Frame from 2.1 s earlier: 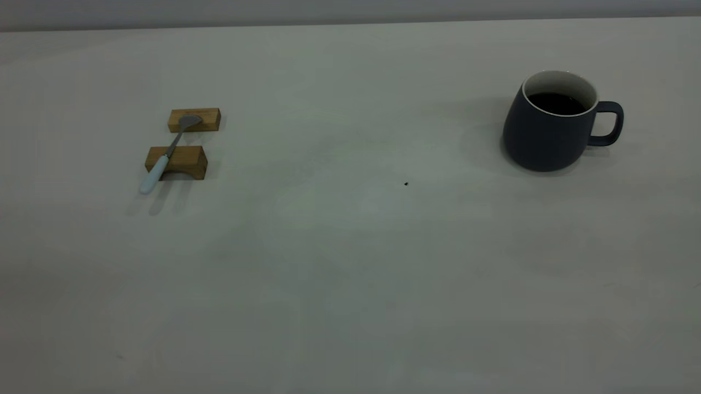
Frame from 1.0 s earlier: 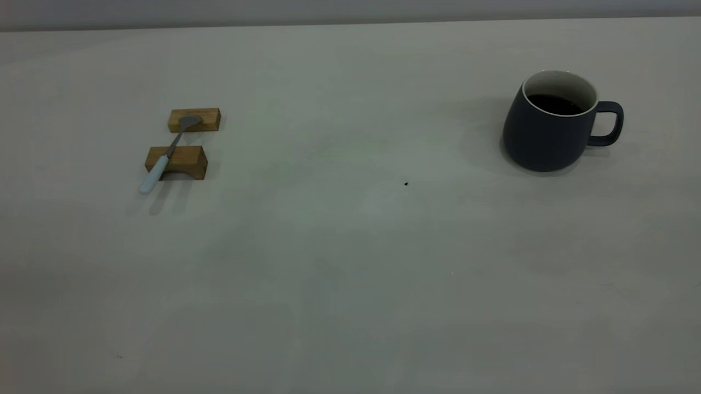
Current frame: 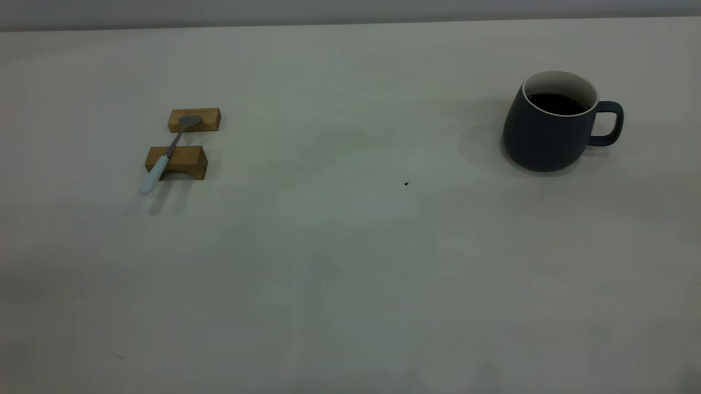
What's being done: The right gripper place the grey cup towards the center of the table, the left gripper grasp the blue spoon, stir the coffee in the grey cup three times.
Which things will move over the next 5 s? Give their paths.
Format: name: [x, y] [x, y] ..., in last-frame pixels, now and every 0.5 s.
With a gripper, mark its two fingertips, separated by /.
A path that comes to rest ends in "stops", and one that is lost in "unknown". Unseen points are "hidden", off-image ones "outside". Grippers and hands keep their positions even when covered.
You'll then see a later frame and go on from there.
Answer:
dark grey cup of coffee: [556, 121] [556, 121] [556, 121] [556, 121] [556, 121] [550, 122] [517, 124] [485, 125] [431, 124] [372, 130] [360, 134]
robot's right gripper: outside outside [669, 72]/[693, 40] [644, 102]/[641, 68] [620, 120]/[619, 88] [597, 137]/[596, 110] [576, 142]/[576, 134] [537, 146]/[536, 137] [468, 140]/[468, 132] [409, 149]/[409, 140] [400, 151]/[400, 142]

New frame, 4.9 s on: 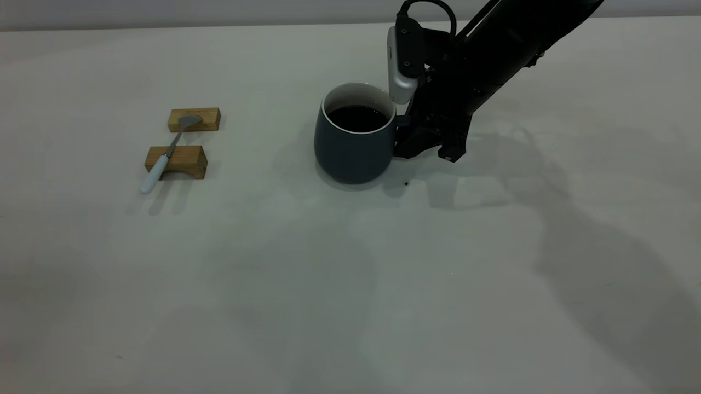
robot's right gripper: [400, 151]/[400, 142] [399, 150]/[399, 141] [393, 148]/[393, 137] [391, 151]/[392, 132] [395, 165]/[397, 137] [433, 155]/[439, 131] [502, 59]/[543, 62] outside outside outside outside

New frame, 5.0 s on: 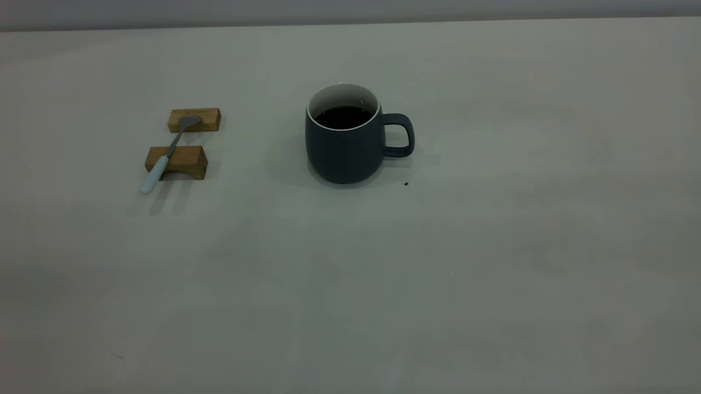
robot's left gripper: outside outside outside outside outside [58, 142]/[108, 137] [103, 164]/[152, 161] [122, 177]/[169, 175] [139, 190]/[183, 189] [146, 197]/[181, 196] [160, 198]/[171, 198]

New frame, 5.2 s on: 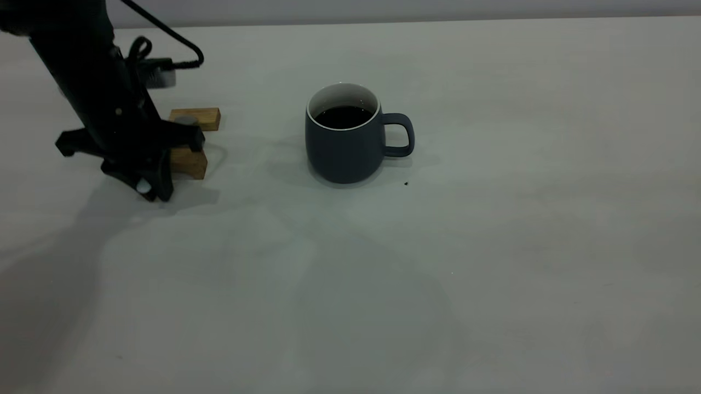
blue-handled spoon: [165, 153] [161, 75] [269, 11] [283, 4] [306, 20] [334, 45] [360, 73] [343, 79] [344, 87] [370, 97] [349, 85]
robot's left gripper: [159, 194]/[169, 194] [163, 124]/[175, 120] [311, 35]/[319, 22] outside outside outside [412, 38]/[409, 32] [379, 51]/[376, 45] [394, 58]/[391, 52] [414, 63]/[412, 57] [388, 51]/[386, 45]

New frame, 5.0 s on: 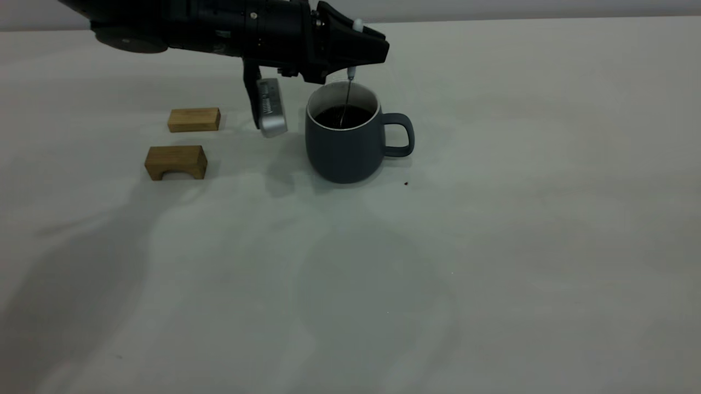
blue-handled spoon: [349, 85] [349, 87] [349, 89] [351, 91] [356, 92] [357, 107] [352, 103] [359, 104] stops
robot's left gripper: [388, 51]/[386, 45] [416, 59]/[415, 53] [380, 63]/[379, 57] [409, 57]/[407, 52] [396, 57]/[394, 52] [397, 61]/[394, 51] [371, 35]/[366, 17] [352, 6]/outside outside outside outside

